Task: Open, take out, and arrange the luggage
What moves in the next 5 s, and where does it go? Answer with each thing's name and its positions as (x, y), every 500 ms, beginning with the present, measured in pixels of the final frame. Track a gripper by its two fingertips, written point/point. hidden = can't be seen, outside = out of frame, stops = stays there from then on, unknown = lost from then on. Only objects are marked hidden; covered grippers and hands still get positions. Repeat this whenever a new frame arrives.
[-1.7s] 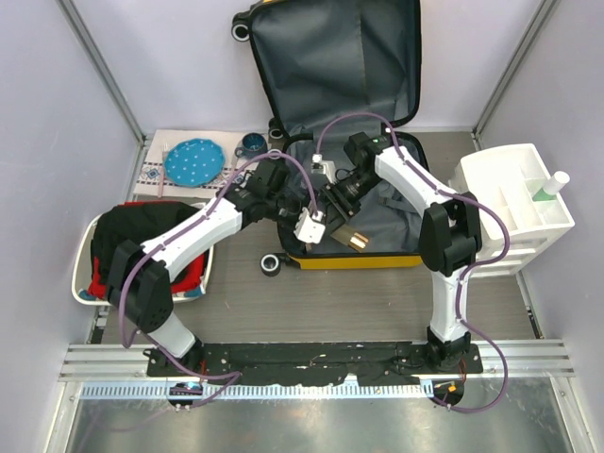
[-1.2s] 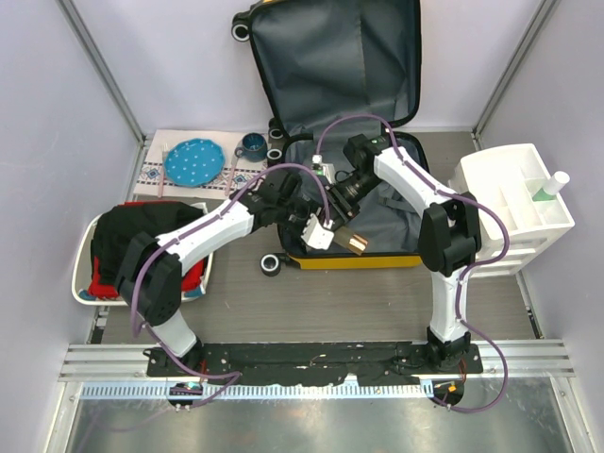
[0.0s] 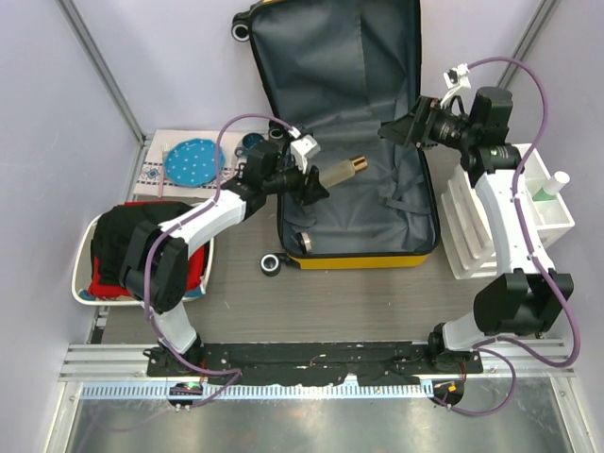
frosted bottle with gold cap: (340, 173) (342, 161) (342, 157) (343, 157) (350, 154) (378, 164) (439, 179) (509, 194) (550, 202) (569, 202) (570, 200)
robot's left gripper: (322, 186)/(330, 194) (327, 176)/(336, 182) (329, 173)/(337, 179) (332, 177)/(340, 183) (328, 174)/(344, 186) (320, 173)/(338, 186) (323, 167)/(341, 180) (333, 171)/(349, 185) stops
robot's right gripper: (379, 133)/(396, 132) (370, 148)/(382, 161) (345, 146)/(354, 161) (341, 136)/(347, 148) (346, 133)/(350, 141) (374, 138)/(382, 144) (445, 135)/(457, 138) (524, 158)/(538, 166) (569, 162)/(591, 168) (578, 165)/(601, 170) (585, 159)/outside

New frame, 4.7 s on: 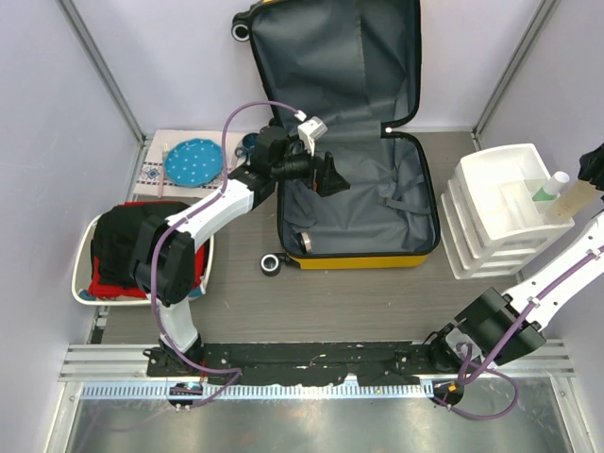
small round jar with black lid: (303, 242) (303, 242) (303, 242) (303, 242) (303, 242) (303, 242) (304, 238) (313, 216) (322, 201) (326, 200) (320, 208)
robot's left gripper: (333, 171)/(350, 186) (333, 172)/(349, 186) (331, 173)/(348, 187) (323, 164)/(341, 176) (281, 162)/(303, 169) (243, 167)/(269, 166) (236, 172)/(263, 170) (240, 173)/(266, 171) (275, 176)/(287, 187) (310, 203)/(310, 226) (310, 207)/(311, 231)
robot's right gripper: (587, 157)/outside (574, 166)/(595, 170) (558, 157)/(599, 162) (497, 110)/(539, 98) (361, 174)/(377, 162) (304, 226)/(320, 216) (296, 245)/(312, 234) (304, 241)/(310, 237) (332, 184)/(335, 179) (330, 202)/(330, 194) (322, 212)/(321, 203)

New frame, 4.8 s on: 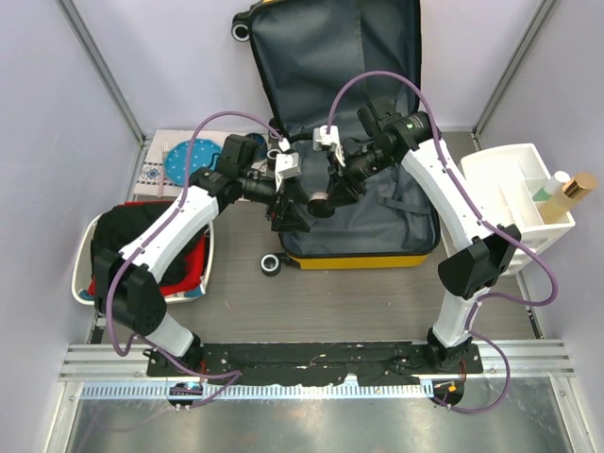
small round jar with black lid: (321, 205) (318, 213) (316, 209) (318, 166) (324, 162) (324, 163) (324, 164) (327, 161) (352, 153) (407, 159) (462, 166)
robot's left gripper: (311, 206)/(311, 230) (312, 201)/(312, 223) (315, 214)/(315, 219) (315, 164)/(318, 166) (320, 163)/(323, 165) (321, 164)/(324, 166) (321, 164)/(324, 166) (323, 164)/(325, 166) (290, 150)/(304, 154) (291, 153)/(305, 156) (292, 154)/(306, 156)
robot's right gripper: (324, 208)/(324, 200) (321, 216)/(320, 208) (321, 221)/(319, 206) (340, 174)/(354, 140) (322, 182)/(331, 142) (322, 182)/(328, 144) (321, 182)/(326, 146) (319, 179)/(323, 150) (361, 149)/(375, 123) (467, 145)/(494, 133) (469, 166)/(494, 158)

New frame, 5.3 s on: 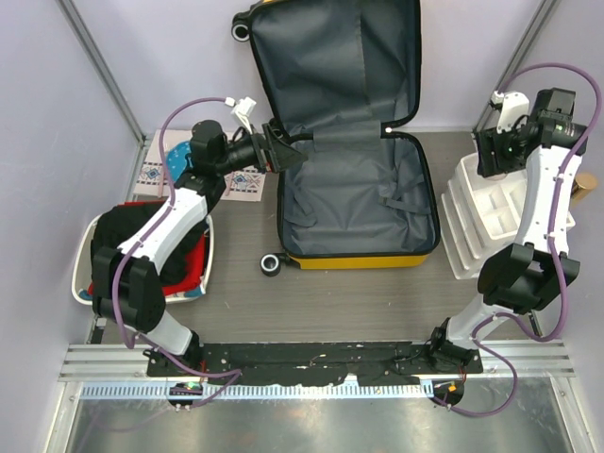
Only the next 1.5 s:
robot's left gripper: (293, 155)/(306, 157) (293, 157)/(307, 158) (288, 153)/(305, 153) (232, 158)/(259, 159)
robot's right gripper: (478, 171)/(504, 164) (472, 174)/(504, 166) (470, 140)/(504, 132) (382, 135)/(409, 128)

